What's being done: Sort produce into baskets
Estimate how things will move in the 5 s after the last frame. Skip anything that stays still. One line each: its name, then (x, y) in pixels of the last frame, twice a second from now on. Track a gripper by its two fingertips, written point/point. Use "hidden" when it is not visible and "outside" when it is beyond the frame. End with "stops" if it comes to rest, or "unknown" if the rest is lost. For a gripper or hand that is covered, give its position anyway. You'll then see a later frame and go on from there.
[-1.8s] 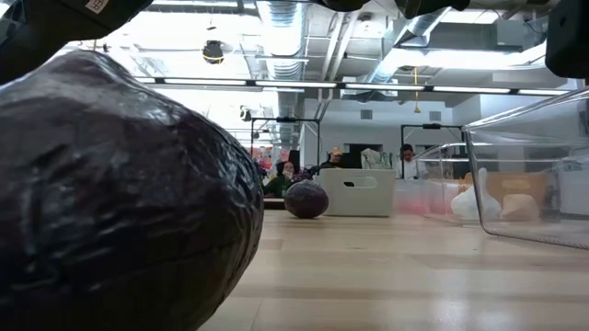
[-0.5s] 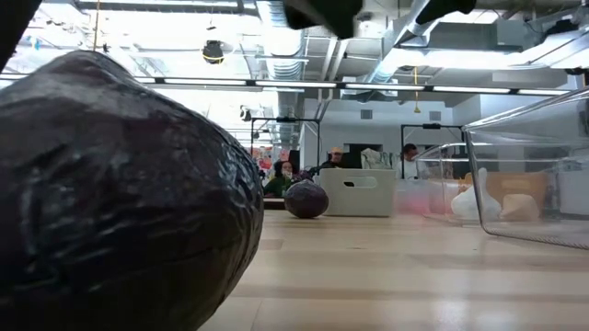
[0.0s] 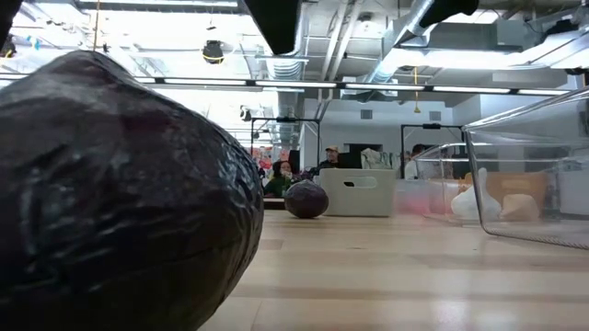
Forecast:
dark red onion: (109, 206) (109, 206) (109, 206) (113, 207) (120, 210) hidden hidden (550, 11) (568, 93) hidden (582, 198)
robot's left gripper: (280, 40)/outside (233, 44)/outside (205, 102)/outside (199, 166)/outside (186, 249)/outside (222, 219)/(145, 259) (574, 3)/outside (575, 15)/outside (562, 27)/outside outside outside

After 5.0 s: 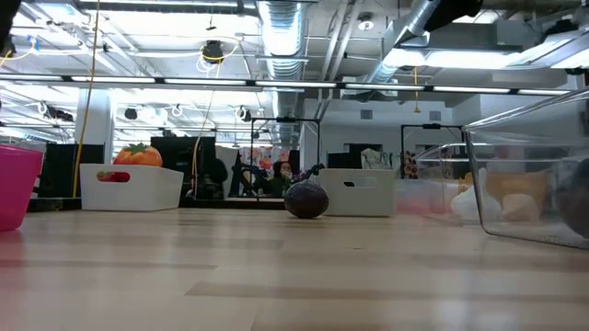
robot's left gripper: outside outside outside (227, 45)/(212, 17) (164, 53)/(138, 14) (155, 47)/(116, 12) (145, 44)/(134, 36) (150, 54)/(150, 54) (152, 51)/(152, 51) (150, 56)/(150, 56) (150, 57)/(150, 57)
robot's right gripper: (425, 1)/(425, 31) (425, 1)/(426, 31) (425, 1)/(425, 31) (425, 1)/(425, 31) outside/(393, 29) (289, 49)/(308, 75) (273, 109)/(286, 119) (276, 134)/(284, 137) stops

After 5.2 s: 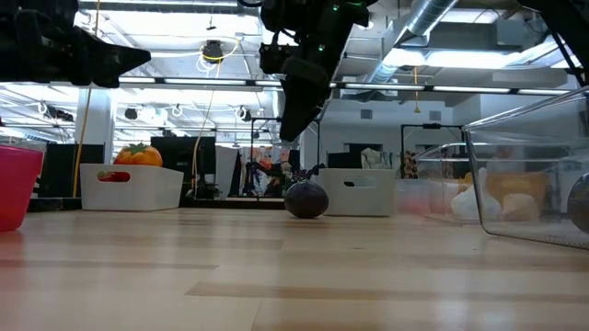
dark red onion: (306, 200) (306, 200) (316, 200) (318, 182) (367, 108) (416, 33) (562, 35) (581, 46) (572, 48) hidden hidden
robot's left gripper: (149, 57)/(149, 57) (149, 67)/(149, 67) (149, 70)/(149, 70) (149, 71)/(149, 71) (149, 72)/(149, 72) (150, 72)/(150, 72) (153, 76)/(153, 76) stops
robot's right gripper: (281, 138)/(288, 140) (291, 178)/(296, 174) (312, 219)/(313, 208) (318, 202)/(317, 195) (334, 122)/(327, 128) (420, 49)/(400, 71) outside/(575, 66) outside/(585, 76) (587, 73)/(552, 85) (569, 73)/(532, 89) (439, 31)/(429, 55)

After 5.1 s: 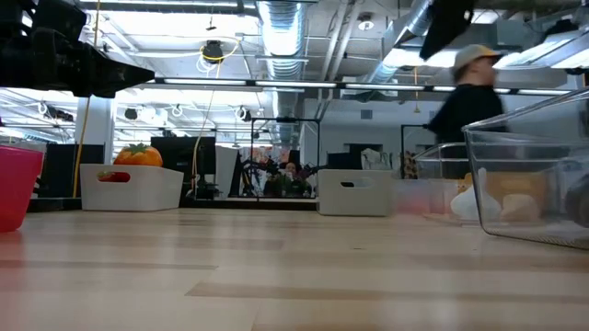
robot's right gripper: (429, 37)/(421, 60) (416, 89)/(414, 99) (416, 109)/(416, 109) (427, 91)/(426, 93) (449, 68)/(448, 70) (461, 73)/(460, 74) (458, 91)/(457, 92) (452, 118)/(452, 119) stops

